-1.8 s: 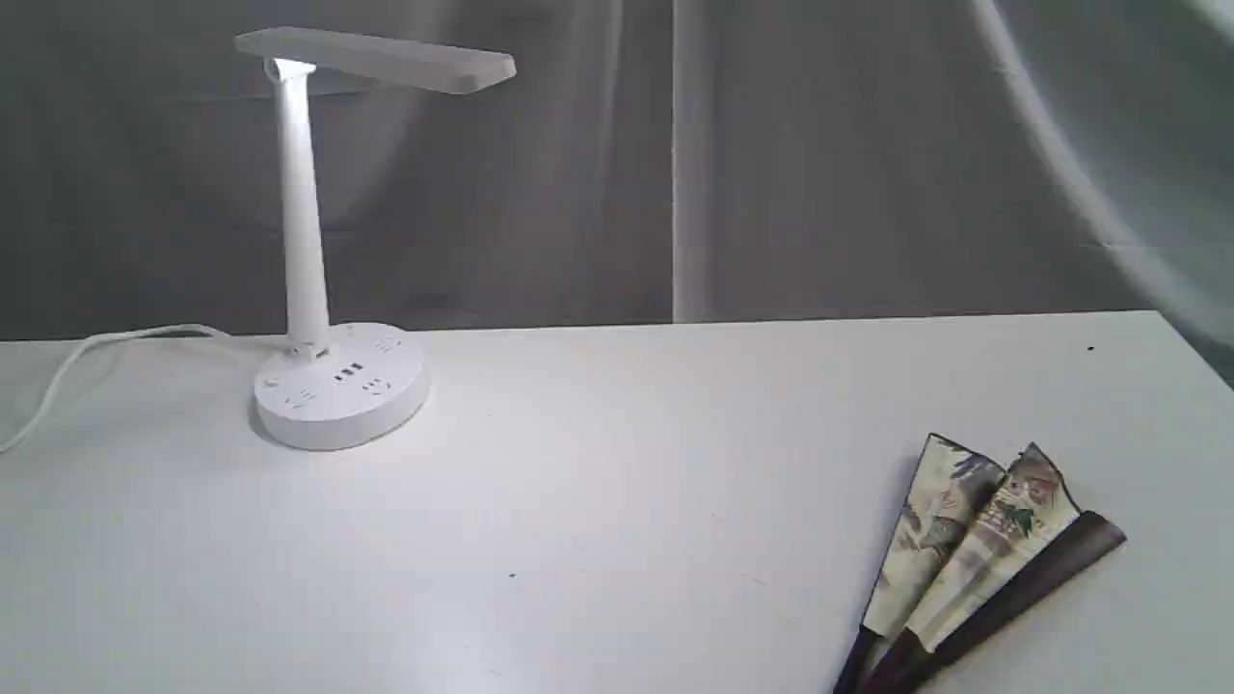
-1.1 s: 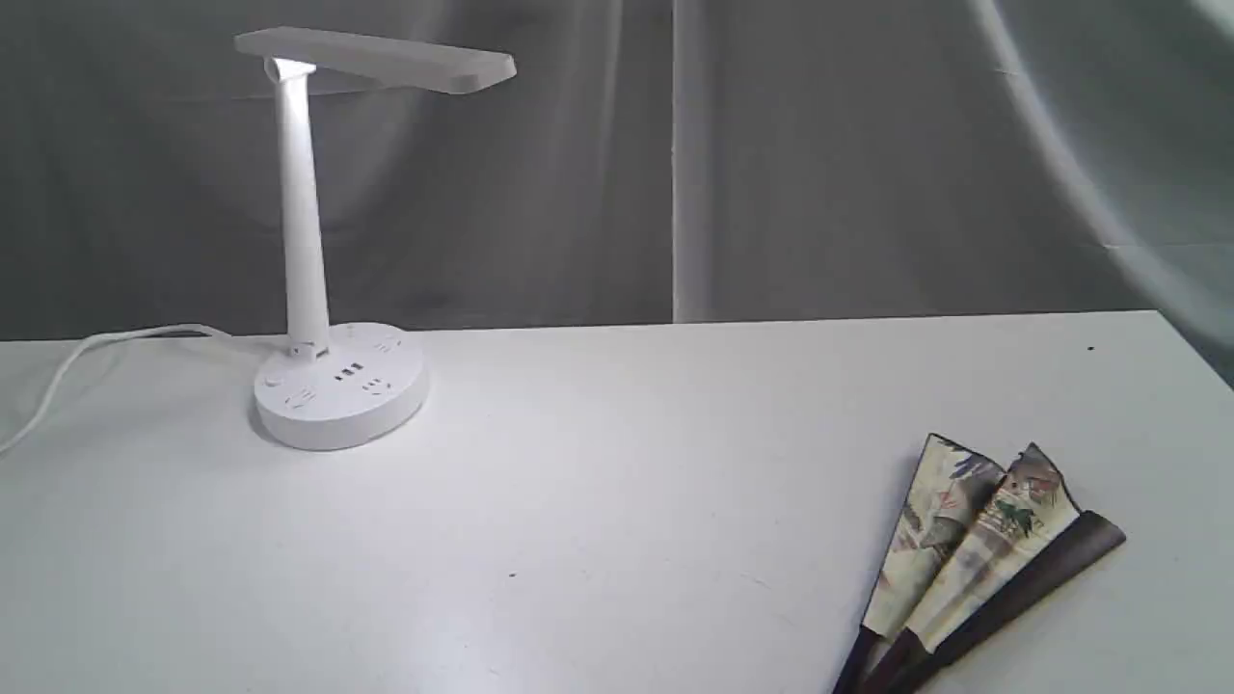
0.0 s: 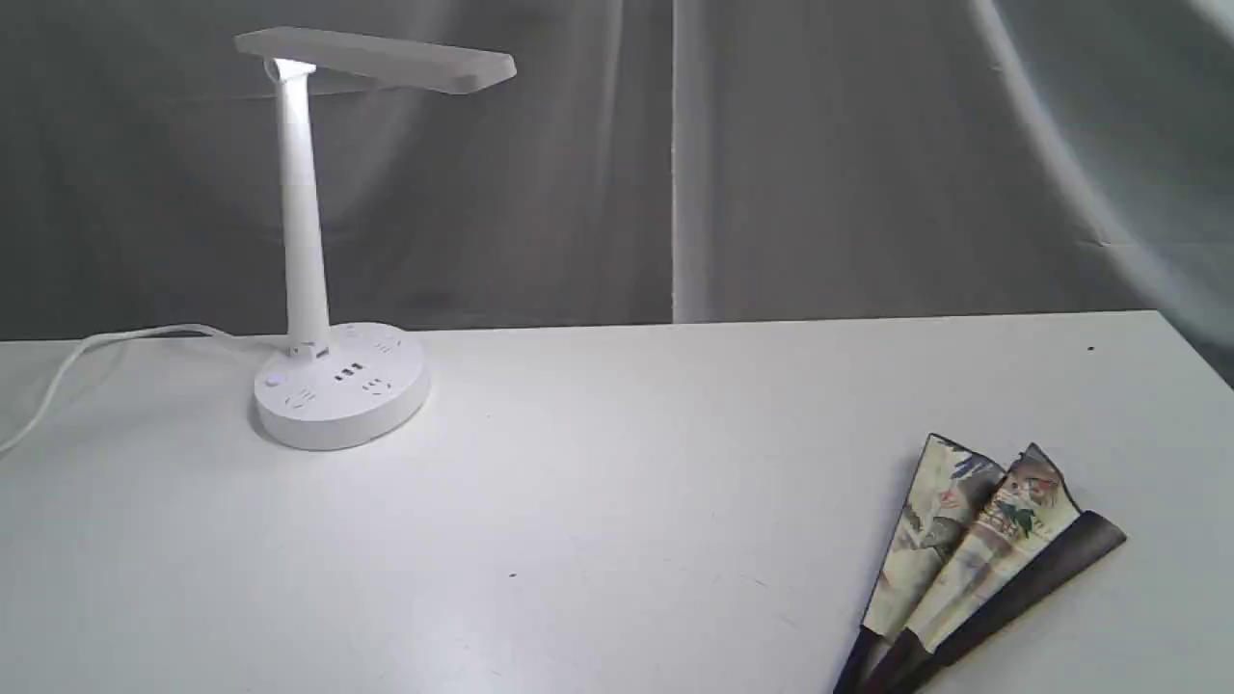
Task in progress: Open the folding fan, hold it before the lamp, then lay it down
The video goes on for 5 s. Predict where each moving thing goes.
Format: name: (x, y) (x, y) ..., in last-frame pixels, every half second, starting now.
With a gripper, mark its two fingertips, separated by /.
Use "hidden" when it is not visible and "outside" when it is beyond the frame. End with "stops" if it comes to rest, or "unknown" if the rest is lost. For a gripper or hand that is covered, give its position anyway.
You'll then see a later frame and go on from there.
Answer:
robot's right gripper: outside outside outside (984, 494)/(985, 494) (982, 527)/(982, 527) (969, 549)/(969, 549) (900, 564)/(915, 600) (895, 472)/(933, 565) (881, 556)/(928, 637) (931, 597)/outside (933, 554)/(984, 665)

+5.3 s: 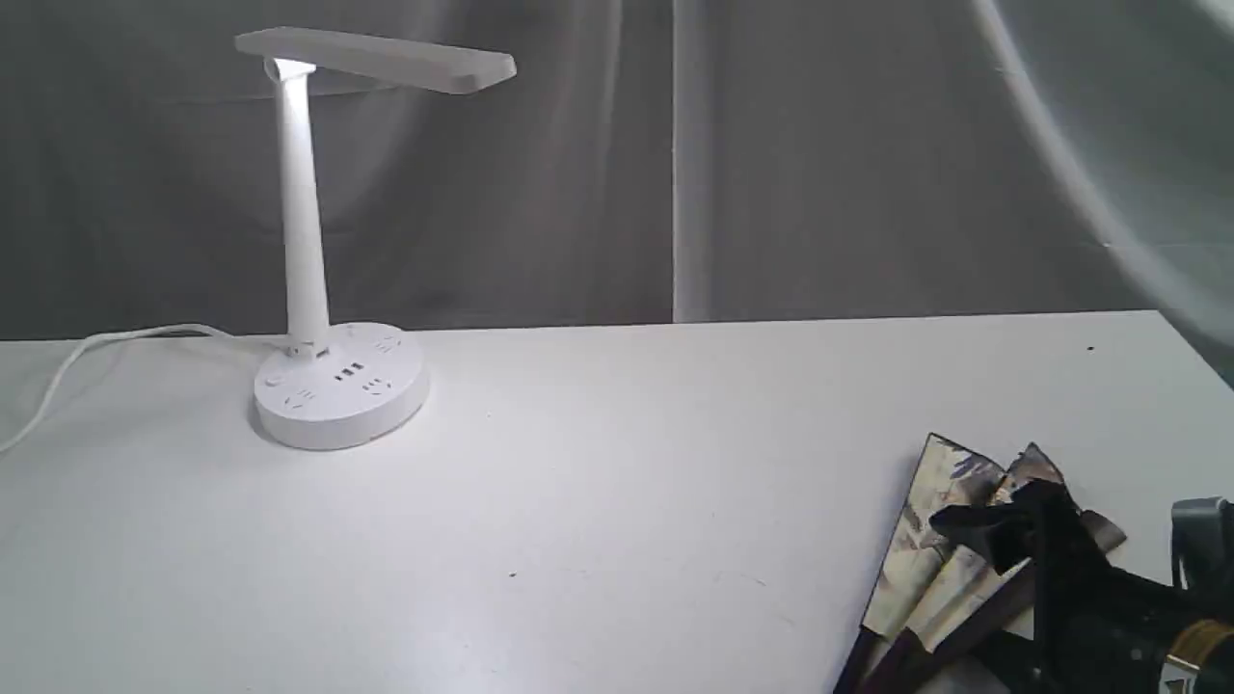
painted folding fan: (974, 565) (938, 538) (925, 522) (922, 520) (904, 517) (857, 517) (800, 487) (783, 470) (777, 482) stops
robot's right gripper: (943, 534)/(981, 644) (930, 524)/(954, 591) (932, 547)/(938, 565) (926, 546)/(932, 563) (927, 551)/(930, 558) (887, 550)/(889, 557) (829, 476)/(830, 483) (814, 469)/(816, 476) stops

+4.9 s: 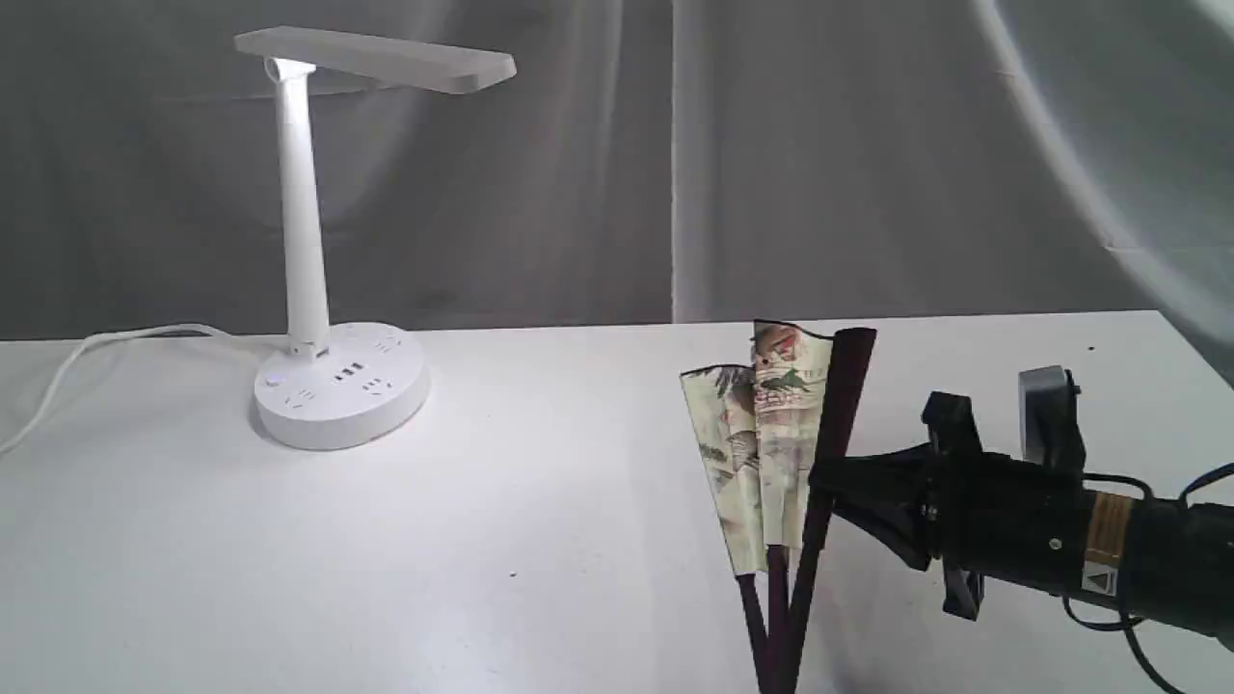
painted folding fan: (777, 482) (777, 482) (777, 482) (755, 482) (728, 482) (704, 482) (693, 484) (681, 485) (675, 486) (665, 474) (659, 476)
robot's left gripper: outside (28, 435)/(29, 435) (300, 532)/(300, 532) (498, 542)/(498, 542) (493, 486)/(497, 473) (547, 505)/(560, 450) (578, 495)/(594, 440) (573, 498)/(584, 441) (618, 453)/(625, 403) (628, 463)/(638, 412) (632, 459)/(639, 425)
robot's right gripper: (811, 476)/(813, 483) (811, 477)/(813, 484) (811, 477)/(813, 484) (811, 477)/(813, 484) (803, 475)/(805, 482) (746, 468)/(748, 475) (728, 466)/(730, 474) (712, 471)/(714, 479) (712, 471)/(714, 479) (703, 460)/(705, 467) (697, 464)/(699, 471)

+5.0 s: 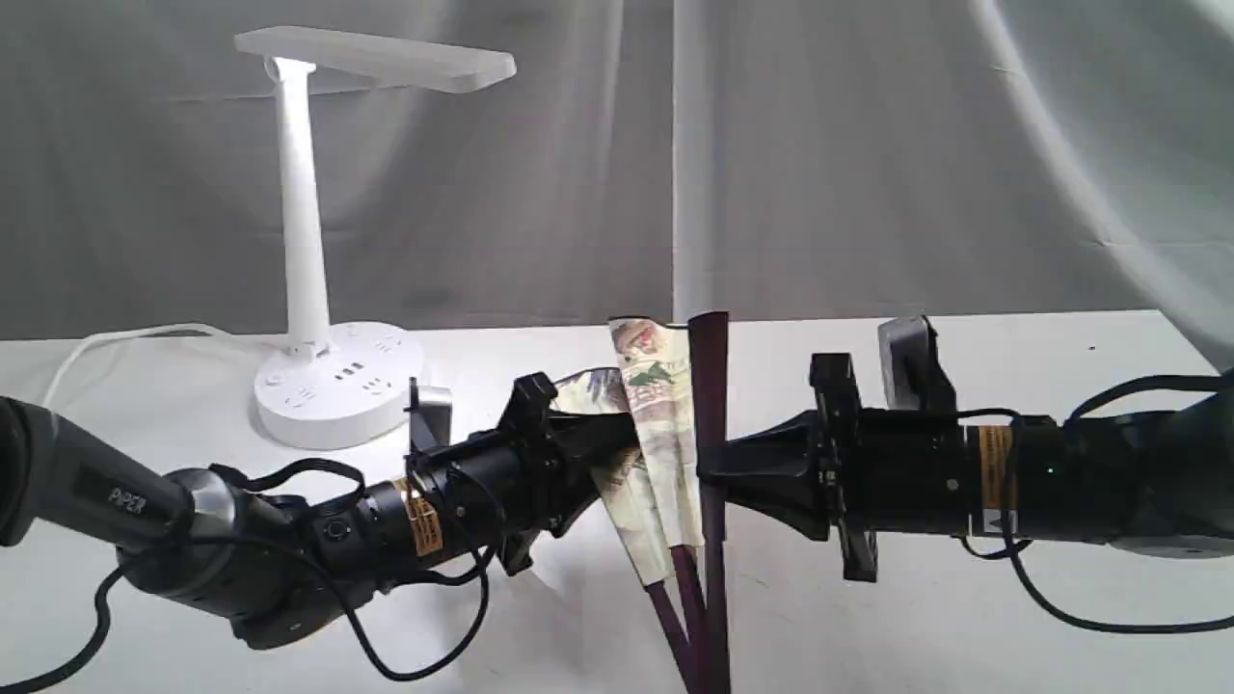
painted folding fan: (659, 476) (659, 482) (669, 499) (679, 515) (689, 534) (700, 553) (708, 543) (706, 549) (706, 545) (720, 519) (712, 488)
robot's left gripper: (632, 459)/(639, 425) (638, 441)/(638, 438) (643, 432)/(643, 430) (657, 461)/(657, 459) (667, 488)/(668, 486) (673, 508)/(674, 506) (681, 486)/(681, 484) (683, 498)/(683, 496) (682, 500)/(682, 498) (676, 472)/(676, 470) (647, 447)/(647, 445)
robot's right gripper: (697, 464)/(699, 471) (698, 470)/(700, 477) (695, 466)/(699, 478) (687, 410)/(710, 481) (695, 401)/(720, 471) (727, 412)/(761, 478) (710, 411)/(734, 471) (715, 453)/(726, 481) (717, 451)/(718, 456) (749, 430)/(750, 435) (766, 415)/(767, 420)

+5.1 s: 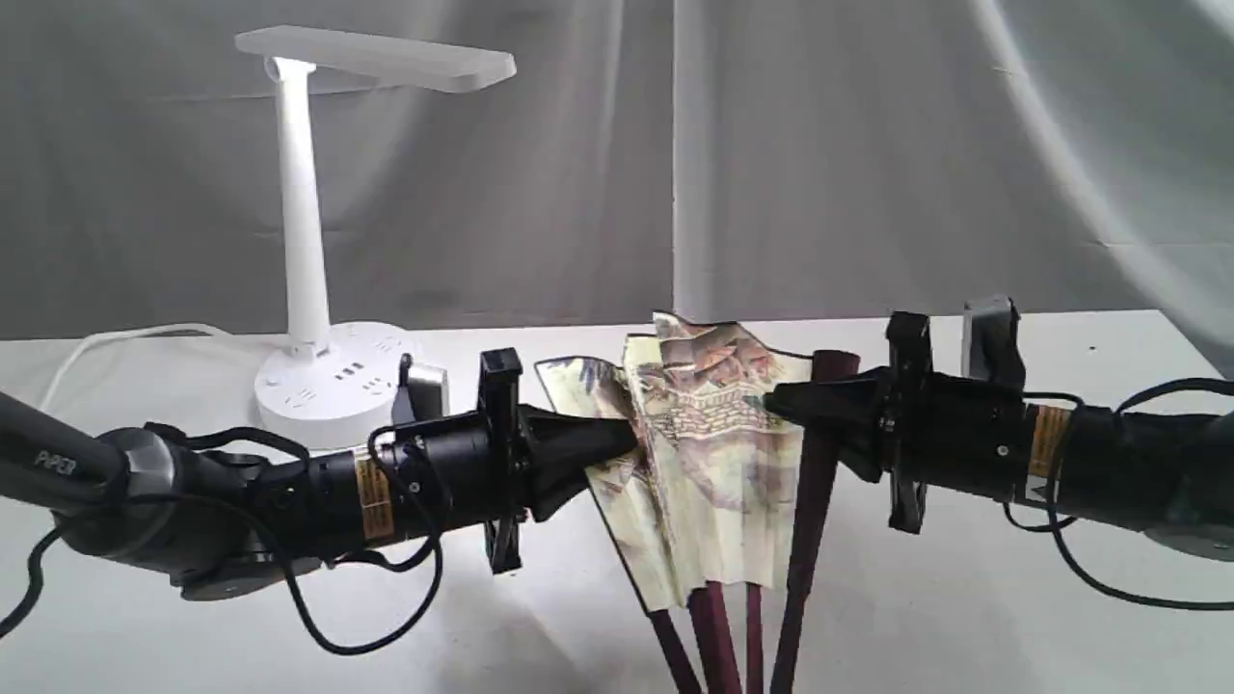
painted folding fan: (710, 482) (675, 414) (652, 416) (620, 415) (588, 414) (562, 413) (556, 399) (541, 330) (535, 271) (533, 246) (533, 251)
robot's left gripper: (635, 442)/(636, 439) (568, 374)/(568, 372) (489, 385)/(489, 383) (430, 440)/(430, 438) (289, 465)/(289, 463) (261, 480)/(261, 478) (254, 486)/(253, 484) (227, 402)/(226, 399) (209, 355)/(209, 352) (199, 333)/(199, 331) (200, 334)/(199, 332)
robot's right gripper: (768, 405)/(769, 411) (782, 327)/(782, 332) (843, 375)/(843, 380) (881, 381)/(881, 385) (892, 384)/(892, 388) (884, 388)/(884, 392) (884, 383)/(883, 387) (894, 307)/(893, 311) (911, 218)/(910, 222) (915, 202)/(914, 206) (913, 205)/(911, 210)

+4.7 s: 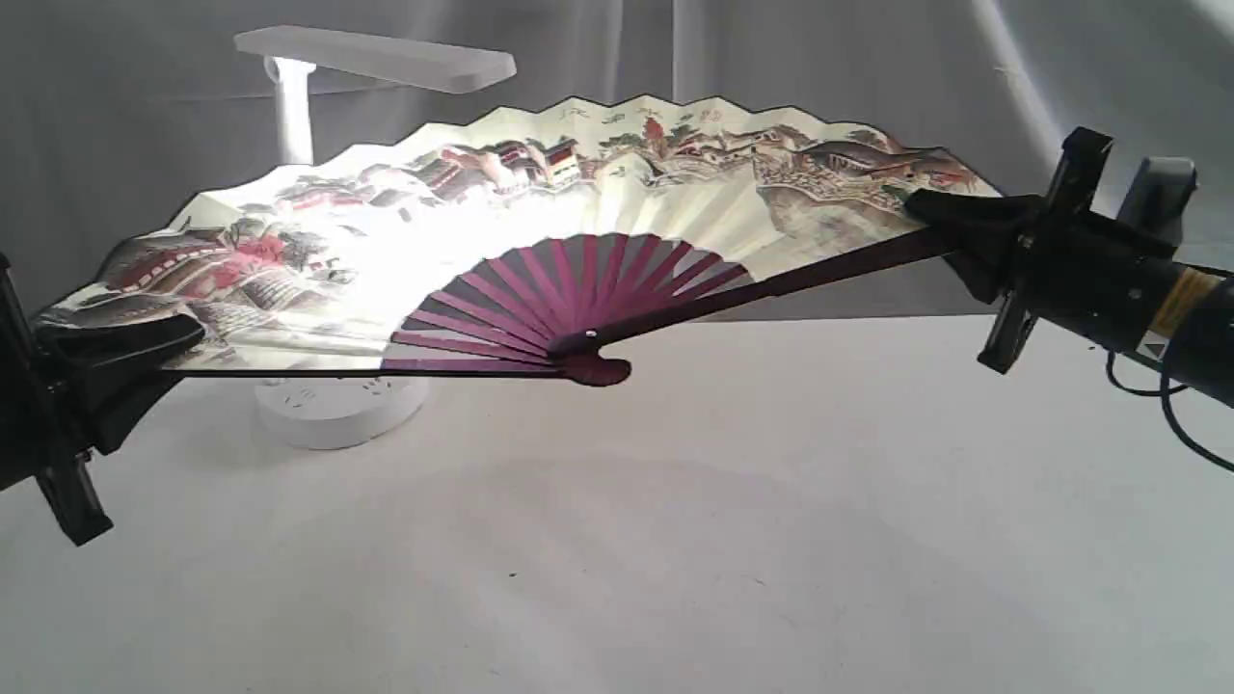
painted folding fan: (532, 245) (534, 254) (556, 353) (578, 447) (598, 498) (618, 510) (643, 535) (651, 527) stops
robot's left gripper: (200, 334)/(199, 331) (203, 342)/(203, 339) (224, 420)/(223, 418) (261, 553)/(261, 550) (271, 582)/(271, 579) (268, 598)/(267, 560) (275, 621)/(277, 539) (253, 597)/(264, 560) (154, 526)/(154, 526) (7, 492)/(7, 492) outside
robot's right gripper: (914, 203)/(913, 208) (911, 212)/(910, 217) (923, 305)/(922, 309) (932, 411)/(932, 415) (942, 461)/(942, 466) (960, 467)/(978, 513) (959, 452)/(1033, 530) (996, 480)/(1109, 516) (992, 409)/(1109, 420) (1003, 402)/(1022, 399) outside

